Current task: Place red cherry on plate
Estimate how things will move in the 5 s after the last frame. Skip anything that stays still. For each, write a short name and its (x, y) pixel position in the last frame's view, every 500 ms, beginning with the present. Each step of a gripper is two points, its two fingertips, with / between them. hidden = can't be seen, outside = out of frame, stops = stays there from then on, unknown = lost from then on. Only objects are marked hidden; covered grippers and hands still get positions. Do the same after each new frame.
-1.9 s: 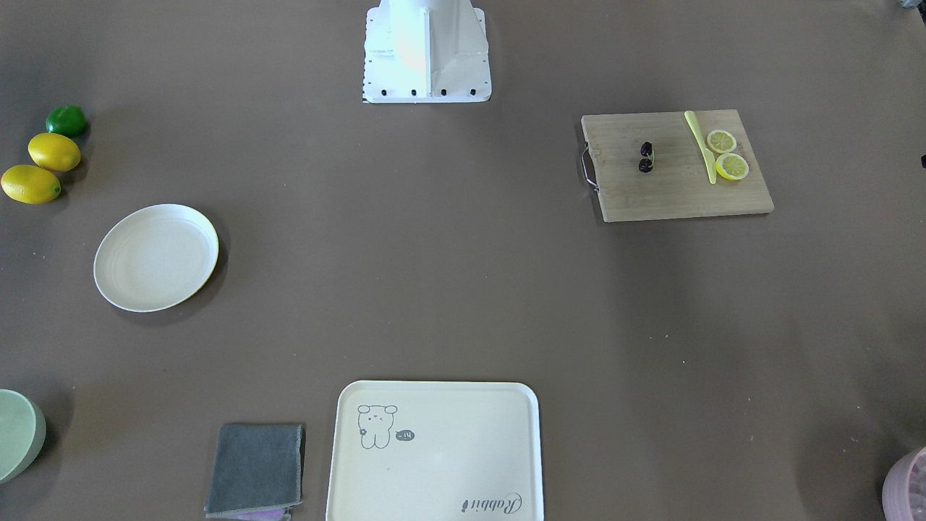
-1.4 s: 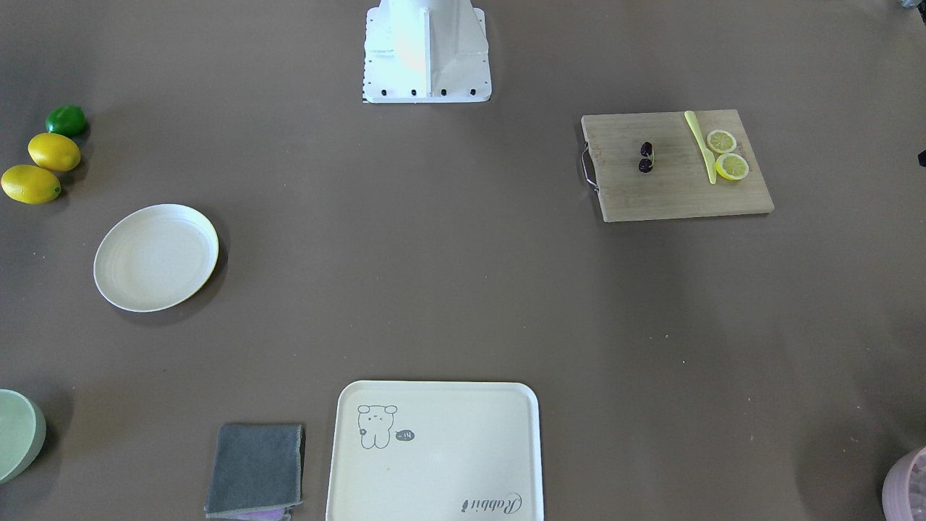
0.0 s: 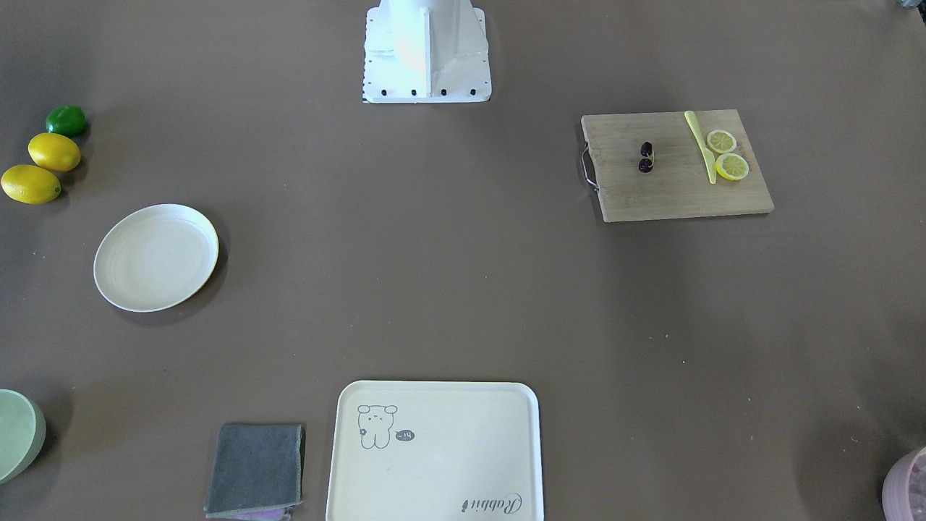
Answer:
round cream plate: (156, 258) (156, 258) (156, 258) (156, 258) (156, 258) (156, 258) (158, 257) (159, 257) (167, 255) (256, 234) (344, 214)
robot's left gripper: outside outside outside outside/(878, 187) (878, 203)/(826, 185) (827, 191)/(775, 175) (782, 188)/(731, 174) (768, 191)/(717, 178) (764, 190)/(714, 178) (721, 177)/(673, 166) (698, 171)/(650, 164)
robot's right gripper: outside outside outside outside outside (61, 260)/(10, 279) (104, 263)/(55, 281) (119, 266)/(82, 282) (117, 272)/(111, 274) (167, 257)/(164, 258) (285, 227)/(283, 228)

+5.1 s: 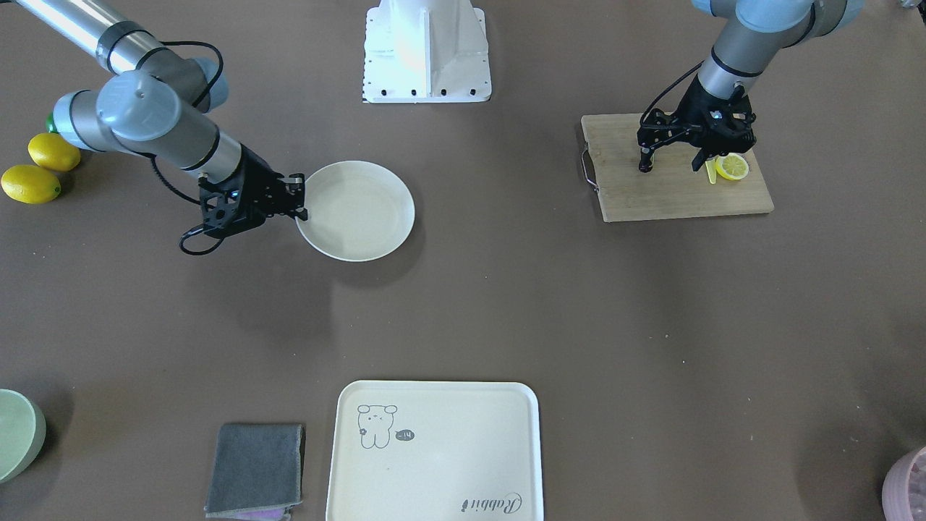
round cream plate: (354, 211) (381, 206) (408, 201) (428, 197) stops
pair of dark red cherries: (645, 158) (645, 158) (645, 158) (629, 159) (568, 161) (507, 164) (455, 171) (433, 186) (429, 191) stops
robot's left gripper: (698, 170)/(650, 163) (696, 159)/(651, 154) (678, 157)/(651, 153) (659, 153)/(658, 153) (628, 150)/(627, 150) (532, 147)/(531, 147) (458, 168)/(457, 167) (439, 180)/(438, 180) (437, 178)/(436, 178) (452, 178)/(423, 173) (569, 212)/(514, 199)
robot's right gripper: (297, 222)/(294, 223) (359, 204)/(356, 205) (380, 202)/(378, 202) (383, 202)/(379, 203) (393, 201)/(363, 207) (320, 216)/(275, 227) (185, 217)/(139, 230) (141, 212)/(95, 227) (135, 214)/(88, 229) (125, 215)/(77, 230) (63, 226)/(10, 241)

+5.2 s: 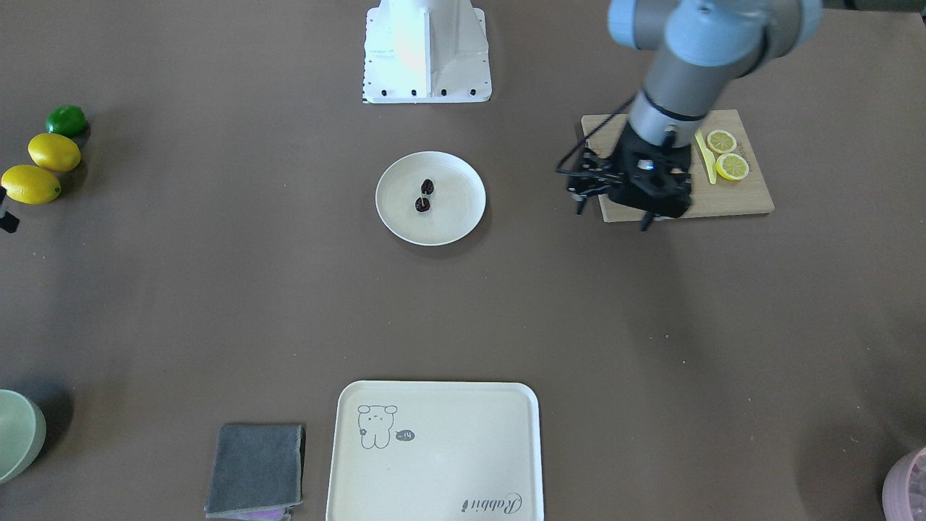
robot's left gripper: (646, 226)/(587, 210) (907, 214)/(840, 192) outside outside outside outside outside outside outside outside outside
robot's right gripper: (20, 229)/outside outside outside outside outside outside outside outside outside stops

